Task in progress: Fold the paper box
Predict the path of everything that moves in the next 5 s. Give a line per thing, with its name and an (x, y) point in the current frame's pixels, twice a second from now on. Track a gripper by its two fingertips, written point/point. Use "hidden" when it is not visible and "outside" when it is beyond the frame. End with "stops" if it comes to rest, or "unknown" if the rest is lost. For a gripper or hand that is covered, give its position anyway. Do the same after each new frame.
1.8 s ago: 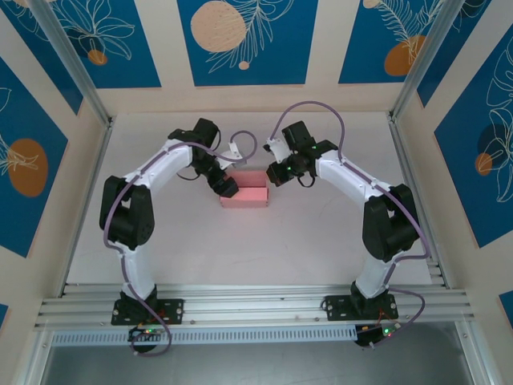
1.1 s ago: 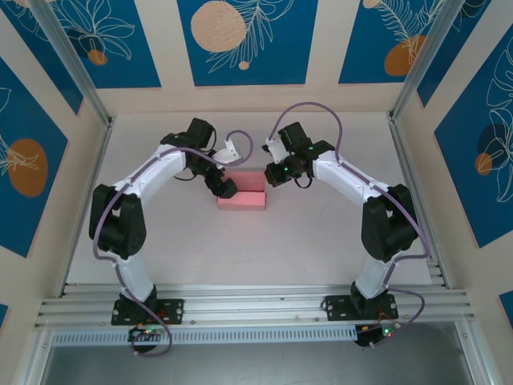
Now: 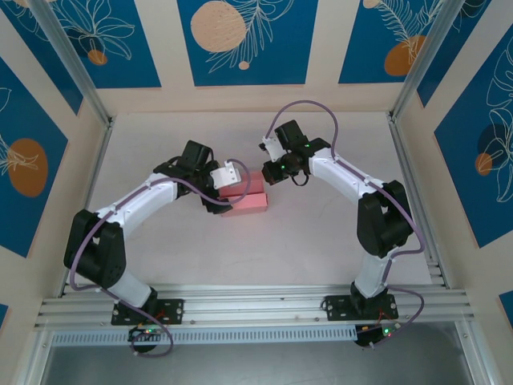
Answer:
pink paper box: (242, 193) (241, 193) (240, 193) (236, 195) (231, 197) (228, 195) (226, 193) (225, 191) (224, 191) (222, 190) (218, 190)
robot's left gripper: (223, 177)/(231, 204) (205, 155)/(222, 181) (242, 218)/(245, 228) (244, 232)/(246, 238) (248, 212)/(251, 216) (248, 211)/(251, 214) (241, 206)/(247, 212) (237, 203)/(245, 211) (206, 189)/(215, 194) (209, 212)/(209, 212) (225, 206)/(225, 206)
robot's right gripper: (265, 176)/(266, 176) (265, 176)/(265, 176) (263, 177)/(264, 176) (261, 178)/(262, 178) (256, 182)/(257, 182) (253, 182)/(254, 182) (251, 182)/(251, 182) (252, 182)/(253, 182) (253, 183)/(253, 183) (250, 181)/(251, 181) (243, 184)/(243, 184)

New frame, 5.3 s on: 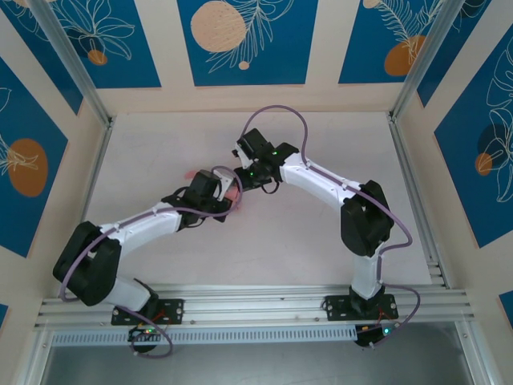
pink paper box: (215, 189) (209, 187) (206, 184) (203, 182) (200, 180) (200, 179) (202, 180) (209, 188) (214, 195) (215, 198) (215, 200)
robot's left gripper: (227, 203)/(227, 203) (225, 200)/(225, 200) (224, 198)/(224, 198) (224, 196)/(224, 196) (191, 185)/(201, 186) (158, 191)/(178, 186) (174, 183)/(187, 182) (201, 183)/(208, 183) (200, 173)/(211, 174) (187, 178)/(200, 188) (189, 164)/(201, 174)
robot's right gripper: (240, 185)/(240, 185) (233, 181)/(233, 181) (230, 180)/(230, 180) (228, 177)/(228, 177) (223, 180)/(223, 180) (223, 180)/(224, 180) (223, 182)/(223, 182) (234, 188)/(235, 188) (243, 185)/(243, 185) stops

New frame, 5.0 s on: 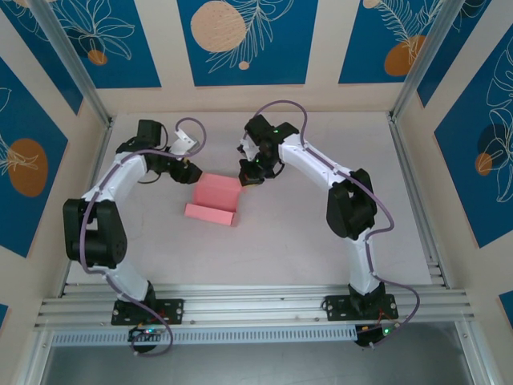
pink paper box: (215, 200) (213, 198) (212, 198) (215, 195) (218, 192) (218, 192) (216, 192) (232, 195) (244, 199) (244, 202) (244, 204)
robot's left gripper: (189, 164)/(201, 174) (189, 169)/(199, 177) (194, 172)/(197, 174) (196, 173)/(196, 173) (196, 171)/(196, 171) (196, 171)/(196, 171) (195, 171)/(195, 171) (200, 173)/(200, 173) (219, 185)/(219, 185) (205, 172)/(225, 191) (204, 203)/(223, 211)
robot's right gripper: (243, 186)/(244, 186) (241, 183)/(241, 183) (241, 184)/(241, 184) (237, 180)/(244, 179) (240, 183)/(260, 178) (232, 224)/(256, 210) (224, 217)/(248, 205) (237, 208)/(263, 198) (282, 181)/(305, 184) (270, 169)/(293, 175) (271, 182)/(291, 183)

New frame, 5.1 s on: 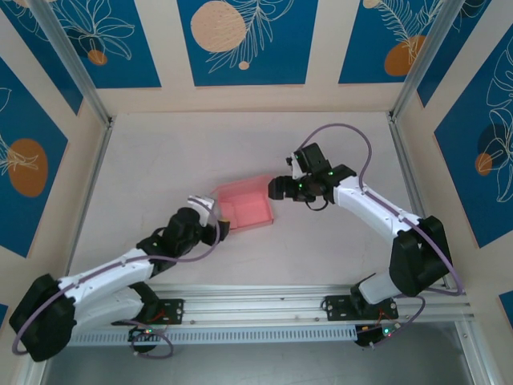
pink paper box: (244, 205) (241, 204) (238, 204) (234, 204) (231, 205) (233, 206) (238, 206) (243, 207) (244, 210) stops
robot's left gripper: (206, 212)/(226, 220) (211, 206)/(230, 208) (216, 214)/(222, 215) (215, 213)/(217, 213) (210, 212)/(211, 212) (204, 208)/(224, 209) (190, 200)/(214, 203) (200, 199)/(220, 205) (203, 197)/(220, 203) (204, 181)/(220, 190) (195, 210)/(210, 216)
robot's right gripper: (272, 192)/(292, 193) (264, 199)/(283, 200) (256, 208)/(275, 207) (260, 211)/(274, 211) (256, 209)/(262, 209) (251, 209)/(262, 208) (244, 202)/(265, 198) (250, 206)/(275, 203) (252, 217)/(278, 215) (256, 209)/(280, 207) (268, 200)/(287, 195)

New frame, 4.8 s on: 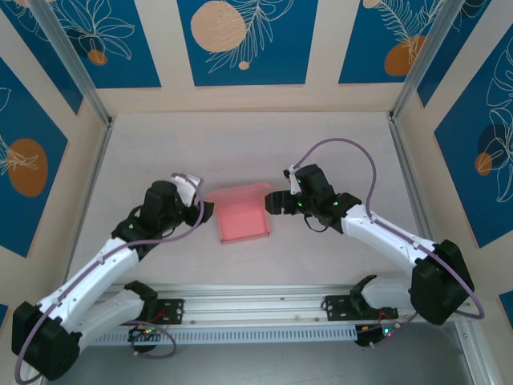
pink paper box: (242, 213) (242, 213) (243, 212) (243, 211) (243, 214) (242, 217) (243, 217) (241, 219) (238, 228) (232, 234) (226, 239)
robot's left gripper: (196, 195)/(211, 202) (202, 205)/(216, 210) (213, 205)/(219, 207) (220, 201)/(220, 201) (222, 204)/(222, 204) (223, 205)/(223, 205) (224, 205)/(224, 205) (227, 209)/(227, 209) (213, 225)/(231, 227) (190, 232)/(213, 232) (187, 200)/(210, 204)
robot's right gripper: (268, 201)/(287, 198) (263, 196)/(281, 190) (256, 199)/(266, 195) (258, 200)/(261, 199) (261, 207)/(263, 206) (263, 210)/(264, 209) (264, 209)/(264, 209) (265, 212)/(265, 212) (257, 218)/(257, 218) (251, 223)/(252, 223) (248, 227)/(249, 227)

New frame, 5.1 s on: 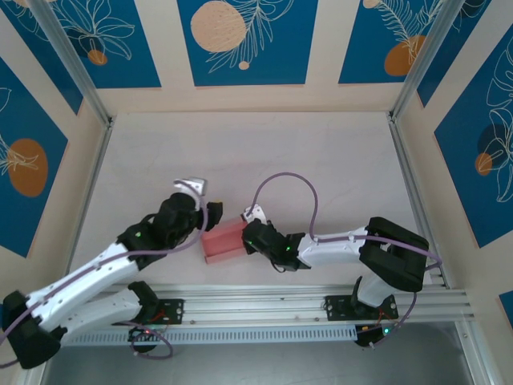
pink paper box: (224, 241) (222, 239) (223, 235) (225, 231) (225, 229) (225, 228) (225, 224) (224, 223) (222, 221) (216, 215) (214, 213)
robot's left gripper: (198, 198)/(217, 202) (225, 227)/(230, 228) (227, 229)/(231, 230) (224, 221)/(231, 222) (203, 218)/(219, 220) (196, 228)/(216, 229) (195, 225)/(211, 225) (189, 225)/(210, 224) (185, 229)/(205, 226) (187, 223)/(196, 219) (185, 215)/(187, 214)
robot's right gripper: (248, 228)/(249, 227) (248, 237)/(261, 229) (247, 238)/(265, 228) (263, 221)/(280, 218) (247, 202)/(267, 202) (240, 214)/(259, 215) (241, 214)/(254, 218) (241, 213)/(250, 217) (239, 213)/(248, 217) (233, 210)/(242, 215) (231, 206)/(242, 211)

